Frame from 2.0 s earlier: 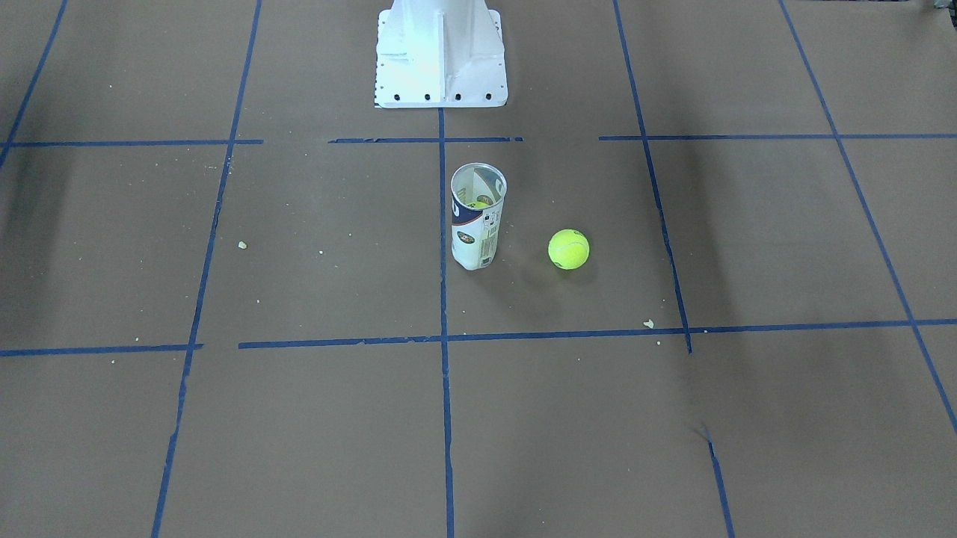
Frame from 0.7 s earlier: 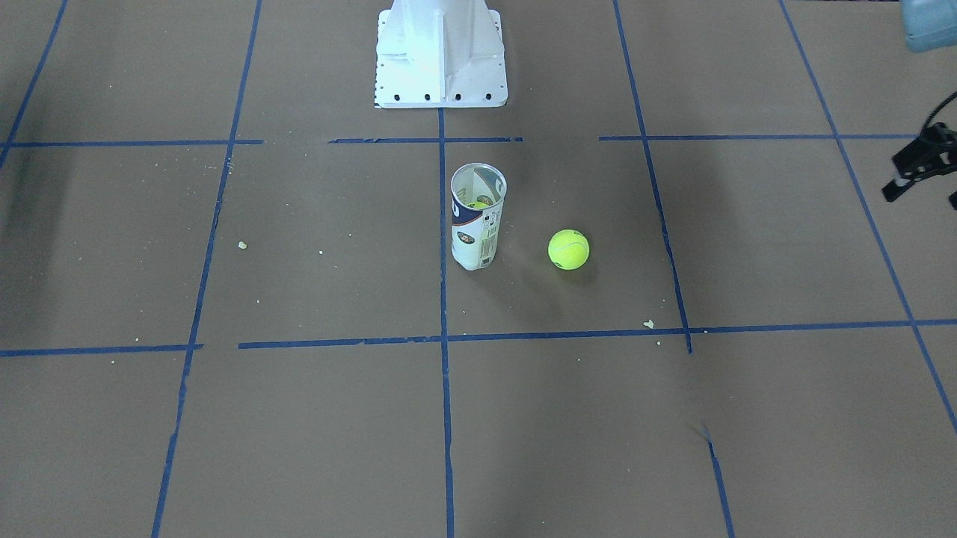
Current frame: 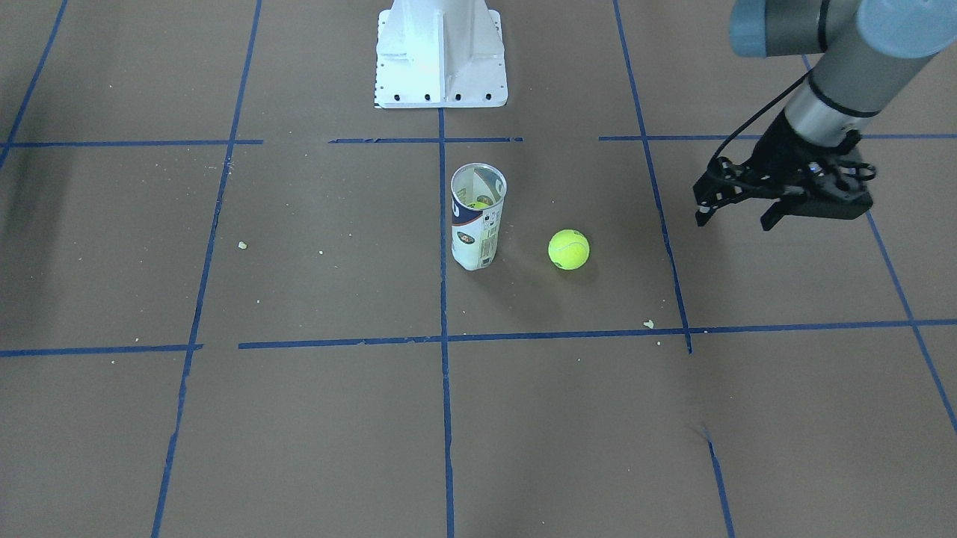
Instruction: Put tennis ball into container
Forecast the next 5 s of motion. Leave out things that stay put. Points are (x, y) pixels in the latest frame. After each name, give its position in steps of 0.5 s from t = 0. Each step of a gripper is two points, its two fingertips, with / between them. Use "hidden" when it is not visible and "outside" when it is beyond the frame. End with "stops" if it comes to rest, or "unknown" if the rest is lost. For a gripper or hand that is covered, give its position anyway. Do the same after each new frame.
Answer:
yellow tennis ball: (568, 250) (568, 250) (568, 250) (568, 250) (568, 250) (568, 250) (568, 250) (568, 250) (582, 232) (622, 185) (612, 154)
robot's left gripper: (725, 233)/(666, 229) (644, 229)/(591, 231) (609, 234)/(559, 237) (598, 240)/(549, 243) (600, 249)/(551, 253) (597, 255)/(549, 258) (594, 254)/(546, 257) (590, 253)/(546, 255) (594, 250)/(561, 251) (633, 200)/(594, 204) (639, 145)/(594, 151)

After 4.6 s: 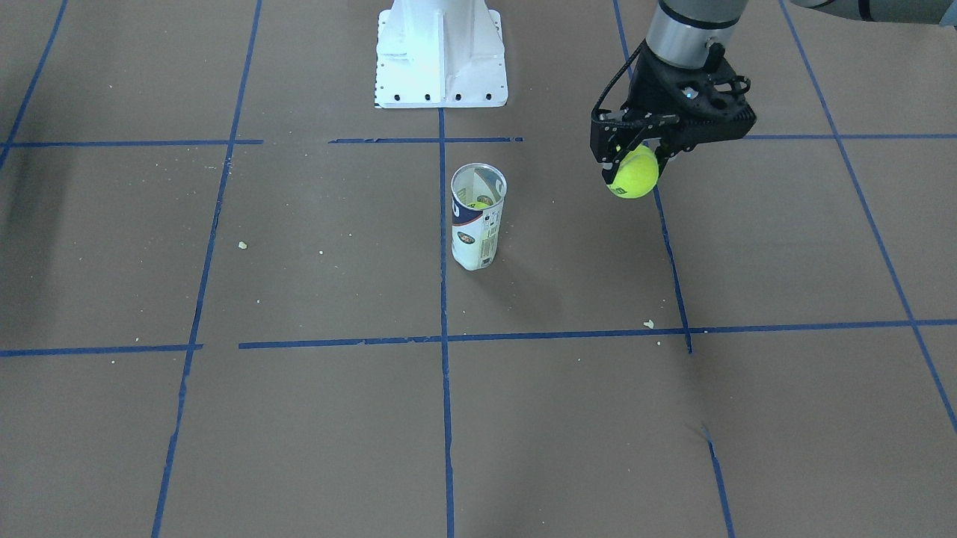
yellow tennis ball: (632, 172) (604, 147) (570, 144) (534, 154) (498, 164) (483, 174) (480, 184) (477, 195) stops
robot's left gripper: (646, 184)/(605, 189) (620, 144)/(575, 150) (538, 155)/(494, 163) (510, 171)/(468, 178) (502, 172)/(461, 178) (510, 167)/(451, 175) (512, 164)/(450, 171) (542, 159)/(479, 164) (653, 185)/(584, 184) (850, 215)/(773, 209) outside/(952, 188)

